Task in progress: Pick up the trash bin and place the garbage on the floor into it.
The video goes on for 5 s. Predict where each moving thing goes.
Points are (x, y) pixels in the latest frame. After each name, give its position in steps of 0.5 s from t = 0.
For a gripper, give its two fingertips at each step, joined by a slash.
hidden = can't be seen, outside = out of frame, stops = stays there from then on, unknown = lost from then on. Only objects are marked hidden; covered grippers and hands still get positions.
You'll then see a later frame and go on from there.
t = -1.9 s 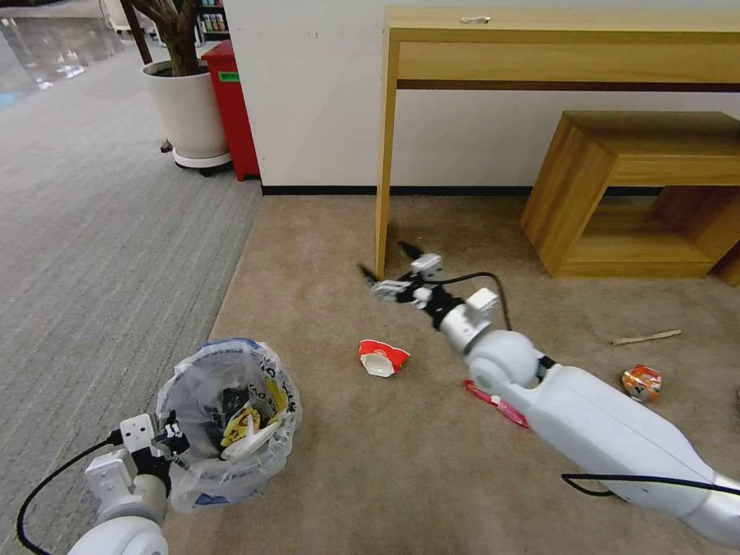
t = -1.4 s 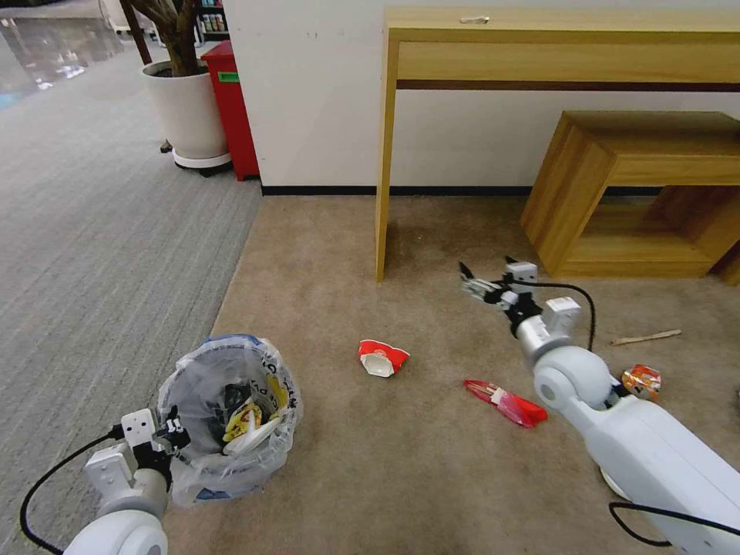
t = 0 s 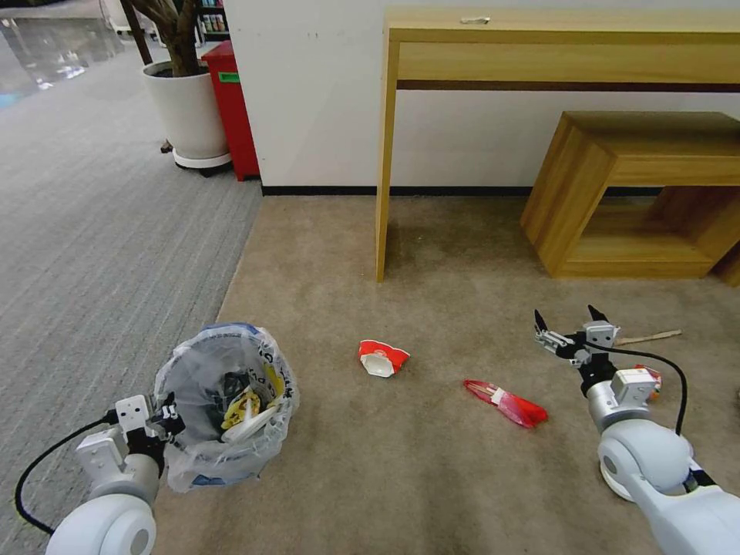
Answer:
crushed red and white paper cup: (383, 358) (383, 364) (384, 370) (384, 376) (384, 386) (384, 395) (385, 409) (386, 423) (386, 434) stops
red plastic wrapper: (508, 405) (509, 411) (511, 418) (513, 424) (517, 438) (521, 451) (527, 467) (532, 484) (536, 497) stops
robot's right gripper: (590, 308)/(537, 312) (582, 304)/(536, 309) (576, 302)/(536, 306) (575, 301)/(535, 306) (573, 300)/(536, 305) (573, 299)/(535, 304) (572, 299)/(535, 304) (569, 299)/(532, 304) (563, 301)/(515, 308) (495, 306)/(451, 320) (440, 338)/(407, 368)

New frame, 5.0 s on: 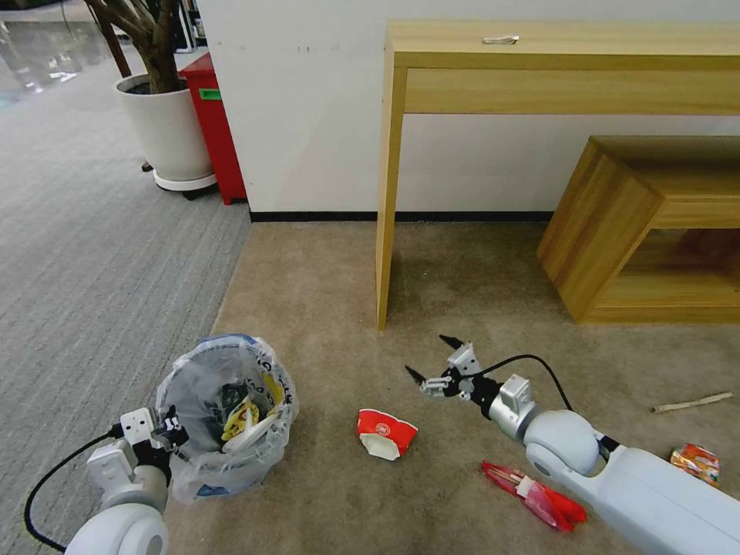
robot's right gripper: (440, 338)/(407, 368) (408, 357)/(384, 397) (403, 381)/(390, 424) (413, 389)/(402, 434) (416, 406)/(405, 446) (414, 416)/(404, 450) (403, 419)/(393, 450) (397, 422)/(388, 449) (399, 424)/(390, 450) (396, 423)/(388, 448) (394, 422)/(387, 442)

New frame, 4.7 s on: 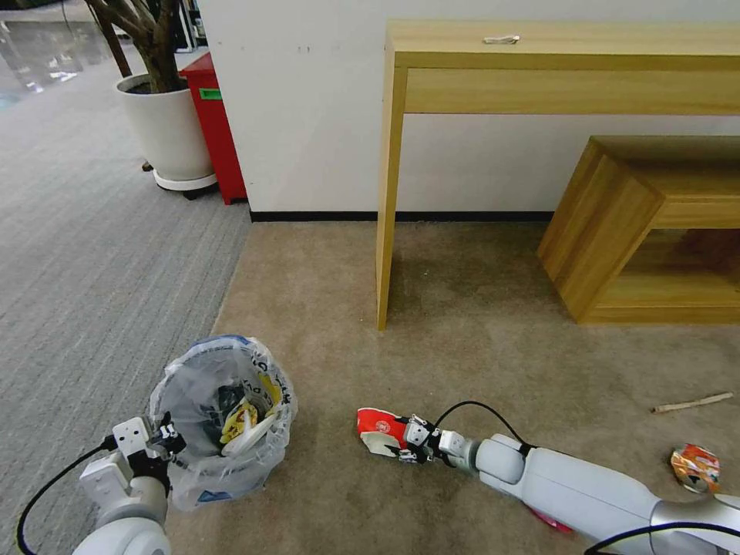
trash bin with plastic liner: (224, 420) (224, 420) (224, 420) (225, 423) (226, 426) (232, 427) (232, 410) (231, 397) stops
crushed red and white paper cup: (385, 431) (386, 428) (387, 424) (391, 402) (402, 370) (412, 326) (403, 302) (399, 292) (372, 279) (315, 284) (262, 320)
robot's left gripper: (169, 416)/(169, 416) (169, 415)/(169, 415) (169, 416)/(169, 416) (169, 418)/(169, 418) (170, 420)/(171, 420) (179, 419)/(179, 419) (180, 403)/(180, 403) (174, 382)/(174, 382) (181, 384)/(182, 384) stops
robot's right gripper: (395, 422)/(387, 446) (393, 424)/(389, 437) (391, 426)/(390, 430) (394, 410)/(393, 411) (407, 376)/(407, 376) (423, 332)/(422, 332) (409, 306)/(408, 307) (410, 300)/(410, 301) (392, 286)/(392, 286) (327, 289)/(327, 289) (247, 313)/(247, 313)

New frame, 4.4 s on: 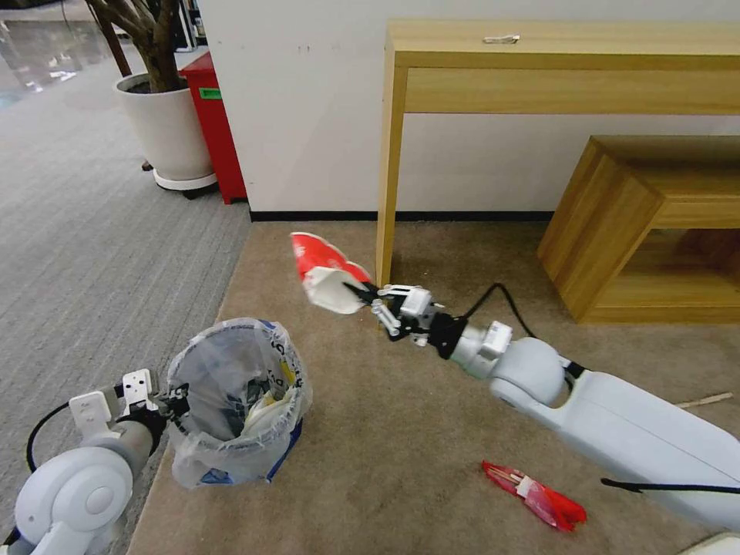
crushed red and white paper cup: (330, 274) (277, 311) (224, 347) (208, 376) (217, 385) (222, 379) (225, 384) (228, 400) (236, 408) (235, 411) (231, 411)
robot's right gripper: (343, 286)/(342, 286) (263, 302)/(263, 302) (225, 347)/(225, 347) (230, 386)/(230, 387) (239, 389)/(239, 389) (243, 384)/(243, 384) (243, 375)/(242, 381) (258, 359)/(248, 402) (261, 329)/(241, 391) (290, 246)/(255, 297) (416, 229)/(378, 264)

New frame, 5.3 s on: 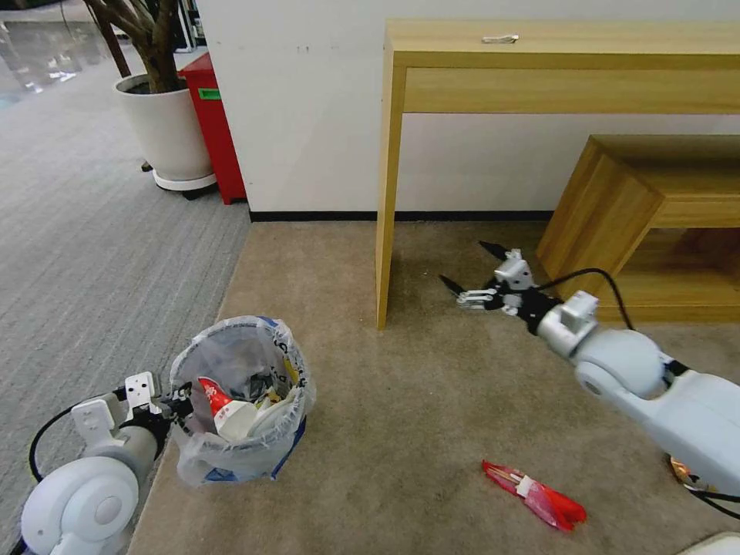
robot's right gripper: (480, 244)/(441, 277) (504, 278)/(468, 310) (514, 332)/(483, 367) (525, 381)/(502, 418) (544, 400)/(524, 434) (557, 407)/(534, 448) (557, 434)/(533, 479) (554, 443)/(528, 484) (545, 442)/(517, 478) (535, 448)/(507, 484) (538, 457)/(511, 493)

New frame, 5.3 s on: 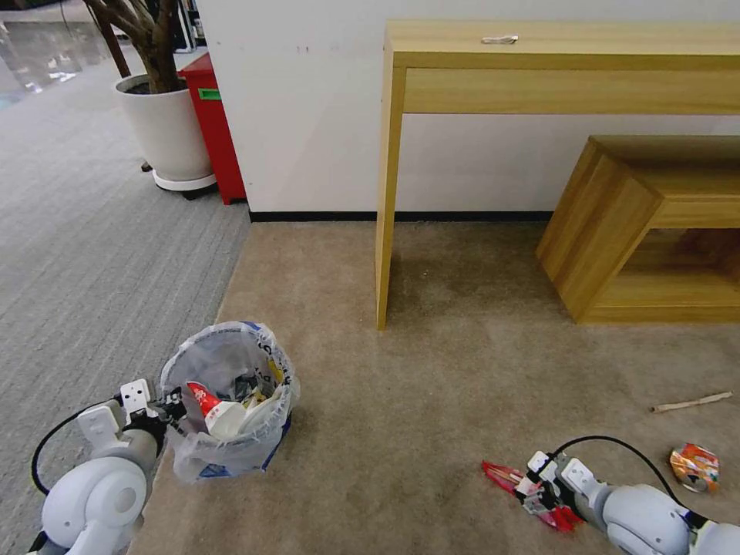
robot's right gripper: (541, 458)/(514, 492) (542, 460)/(516, 491) (541, 468)/(515, 498) (540, 478)/(516, 507) (543, 481)/(518, 510) (543, 481)/(520, 508) (539, 484)/(517, 510) (535, 487)/(515, 511) (542, 486)/(523, 510) (548, 479)/(529, 504) (541, 481)/(526, 499)

